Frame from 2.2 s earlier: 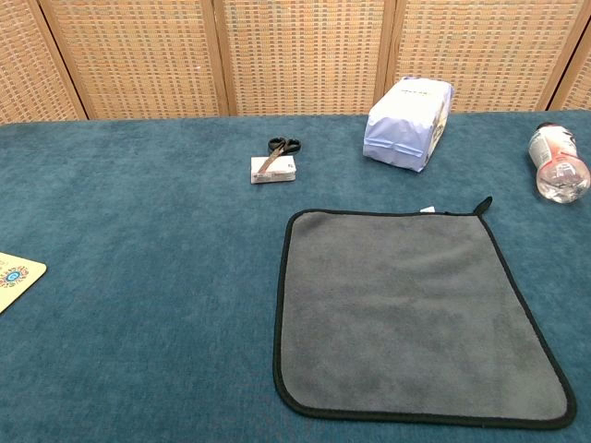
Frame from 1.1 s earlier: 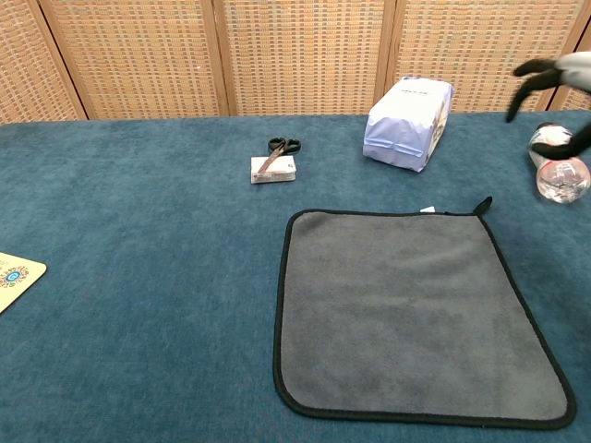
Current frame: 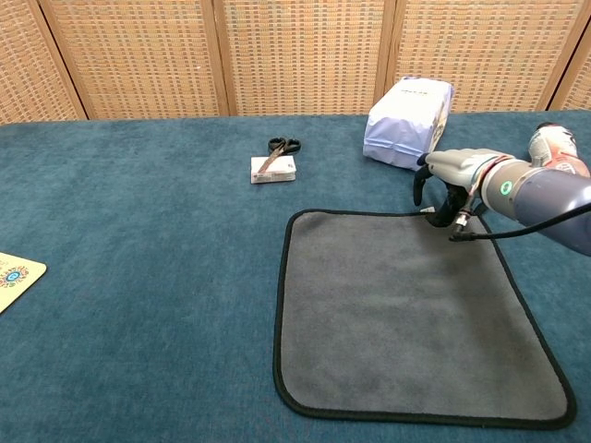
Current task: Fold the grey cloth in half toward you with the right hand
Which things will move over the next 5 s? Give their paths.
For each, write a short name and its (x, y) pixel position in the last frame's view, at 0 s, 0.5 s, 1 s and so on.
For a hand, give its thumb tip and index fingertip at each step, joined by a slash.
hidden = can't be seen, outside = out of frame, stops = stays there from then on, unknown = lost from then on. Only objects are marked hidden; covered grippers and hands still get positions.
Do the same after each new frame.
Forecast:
grey and green cloth: (410, 319) (410, 319) (410, 319) (410, 319) (411, 324) (414, 336) (418, 345) (420, 350) (421, 354) stops
right robot hand: (427, 218)/(417, 205) (423, 222)/(417, 214) (421, 225)/(419, 217) (421, 229)/(419, 219) (431, 252)/(427, 240) (445, 301)/(439, 289) (458, 344)/(451, 332) (473, 371)/(465, 359) (491, 393)/(481, 381) (504, 408)/(493, 395) (509, 413)/(464, 369)

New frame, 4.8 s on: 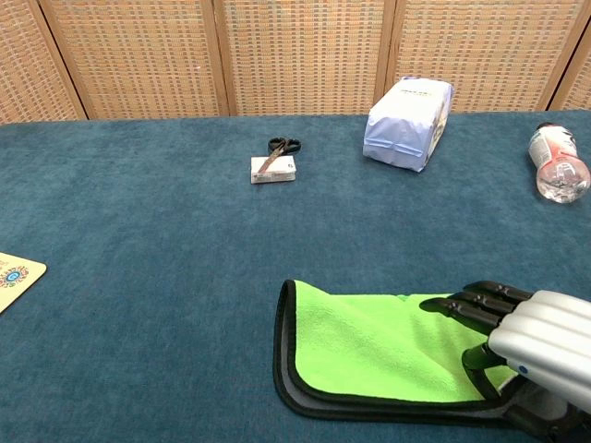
right robot hand: (506, 413)/(495, 400) (513, 414)/(418, 323) (490, 391)/(388, 293) (413, 395)/(347, 338) (363, 401)/(320, 365) (351, 413)/(309, 378) (349, 418)/(308, 384) (347, 413)/(322, 390) (344, 411)/(333, 399) (336, 415)/(328, 406) (334, 421)/(325, 413)

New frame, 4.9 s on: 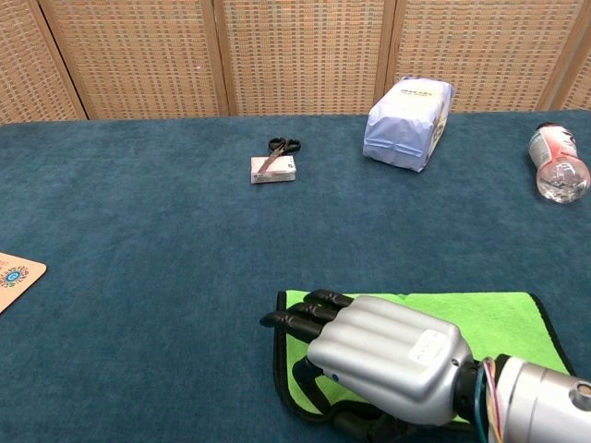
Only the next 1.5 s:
right robot hand: (334, 419)/(327, 412) (333, 427)/(319, 416) (378, 378)/(306, 307) (405, 349)/(297, 242)

